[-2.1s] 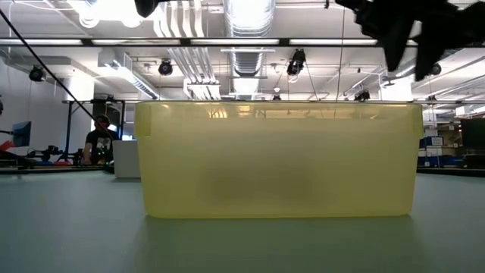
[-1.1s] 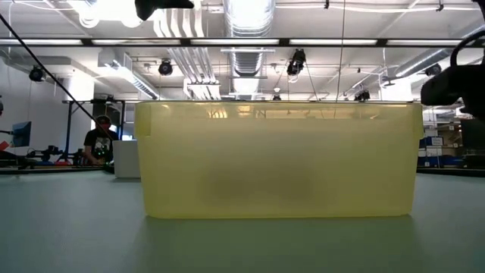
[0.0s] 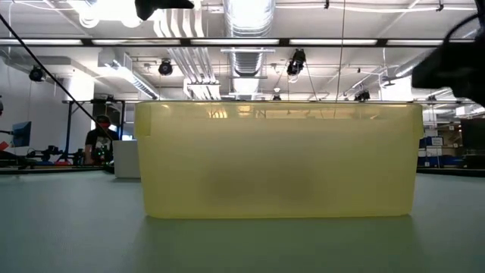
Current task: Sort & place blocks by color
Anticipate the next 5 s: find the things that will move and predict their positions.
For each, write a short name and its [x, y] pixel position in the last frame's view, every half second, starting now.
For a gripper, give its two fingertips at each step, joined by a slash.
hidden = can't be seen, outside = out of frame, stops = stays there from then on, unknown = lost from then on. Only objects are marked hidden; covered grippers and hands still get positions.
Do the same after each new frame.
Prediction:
red block: hidden [374, 92] [312, 89] hidden hidden hidden hidden hidden hidden hidden hidden
robot's left gripper: [192, 5]/outside outside outside outside outside outside outside [174, 1]/outside outside [125, 1]/outside [122, 12]/[122, 12]
robot's right gripper: outside [358, 95]/[373, 100] [299, 90]/[308, 95] [283, 127]/[290, 130] [283, 159]/[290, 160] [281, 164]/[289, 165] [278, 152]/[290, 154] [258, 93]/[267, 99] [209, 29]/[216, 42] [205, 20]/[212, 32] [244, 2]/[247, 13]

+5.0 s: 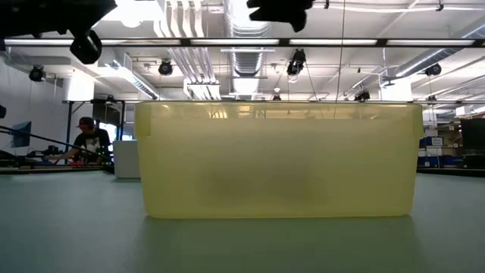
robot's left gripper: [122, 12]/[122, 12] [134, 9]/[134, 9] [142, 14]/[142, 14] outside outside outside outside [104, 32]/[104, 32] [106, 36]/[106, 36] stops
robot's right gripper: [244, 2]/[247, 13] [303, 15]/[304, 24] [339, 18]/[338, 26] [354, 14]/[353, 23] [373, 19]/[370, 29] [378, 34]/[375, 42] [373, 61]/[372, 66] [372, 84]/[372, 88] stops

